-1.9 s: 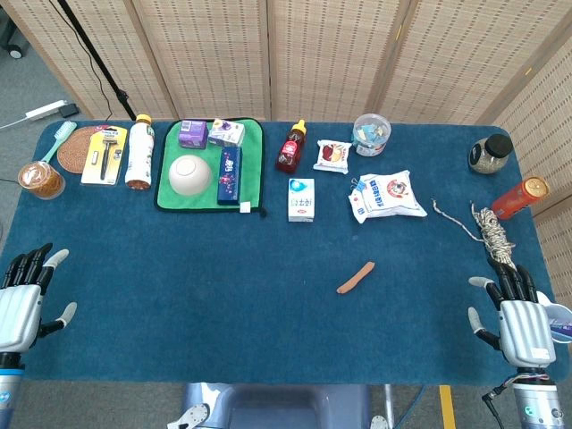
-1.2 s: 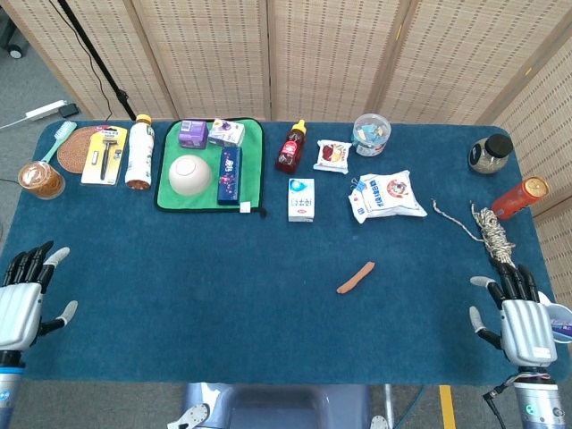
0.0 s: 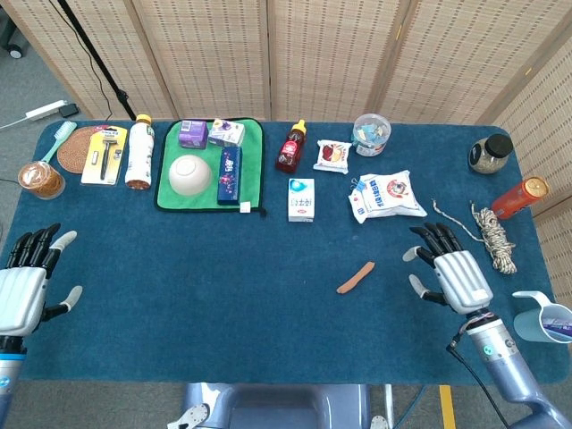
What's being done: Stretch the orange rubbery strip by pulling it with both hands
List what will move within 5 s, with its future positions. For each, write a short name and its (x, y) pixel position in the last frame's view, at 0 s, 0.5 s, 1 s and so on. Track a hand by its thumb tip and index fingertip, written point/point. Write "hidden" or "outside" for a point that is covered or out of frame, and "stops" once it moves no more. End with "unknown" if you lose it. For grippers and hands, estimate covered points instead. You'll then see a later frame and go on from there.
orange rubbery strip: (357, 278) (357, 278) (357, 278) (357, 278) (357, 278) (357, 278) (356, 279) (356, 278) (353, 278) (342, 279) (324, 281)
left robot hand: (80, 289)/(74, 234) (85, 287)/(82, 232) (81, 288)/(78, 234) (80, 289)/(77, 235) (77, 290)/(73, 235) (75, 290)/(71, 235) (75, 290)/(71, 235) (90, 287)/(91, 237) (122, 287)/(133, 246) (179, 290)/(200, 260) (227, 294)/(250, 268)
right robot hand: (412, 277)/(406, 258) (386, 269)/(377, 253) (380, 265)/(372, 253) (377, 270)/(369, 259) (374, 271)/(365, 260) (374, 273)/(366, 262) (372, 274)/(365, 265) (372, 274)/(367, 265) (369, 275)/(365, 266) (360, 278)/(356, 269) (343, 280)/(340, 271)

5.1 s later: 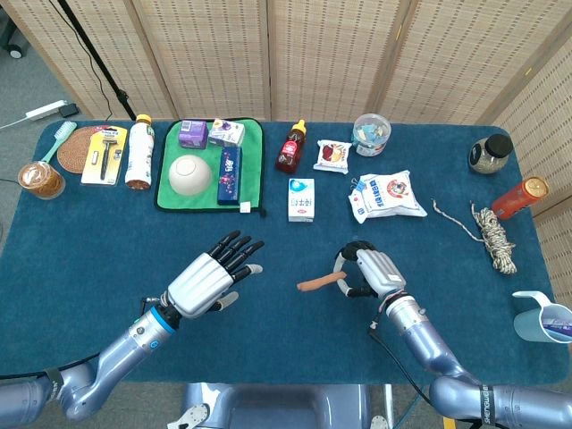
orange rubbery strip: (321, 282) (308, 282) (304, 285) (302, 288) (302, 287) (303, 288) (302, 288) (304, 288) (305, 286) (307, 286) (309, 283)
left robot hand: (236, 295)/(260, 270) (257, 296)/(278, 276) (273, 296)/(294, 277) (279, 296)/(294, 284) (281, 299)/(296, 285) (279, 297)/(295, 283) (281, 301)/(299, 286) (288, 301)/(304, 284) (289, 297)/(302, 283) (290, 294)/(299, 283) (290, 290)/(296, 283)
right robot hand: (340, 281)/(337, 272) (327, 281)/(324, 272) (323, 283)/(320, 274) (322, 286)/(318, 277) (321, 285)/(318, 276) (323, 286)/(319, 277) (322, 286)/(319, 277) (322, 288)/(318, 279) (324, 288)/(320, 279) (326, 287)/(322, 279) (329, 286)/(325, 278)

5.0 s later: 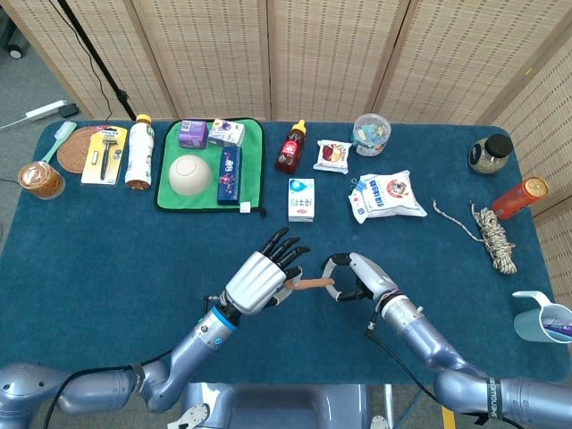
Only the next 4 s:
orange rubbery strip: (309, 283) (311, 281) (309, 280) (304, 276) (292, 272) (276, 262) (265, 252) (250, 240) (234, 229)
left robot hand: (290, 290)/(296, 283) (290, 286)/(293, 281) (287, 284)/(290, 279) (276, 278)/(277, 272) (256, 268)/(256, 263) (231, 257)/(227, 253) (214, 244)/(210, 240) (196, 231)/(192, 227) (182, 223)/(179, 218)
right robot hand: (329, 286)/(325, 278) (332, 284)/(328, 276) (333, 283)/(329, 275) (334, 284)/(330, 276) (332, 285)/(328, 277) (334, 286)/(330, 278) (337, 286)/(333, 278) (340, 287)/(337, 279) (342, 287)/(339, 279)

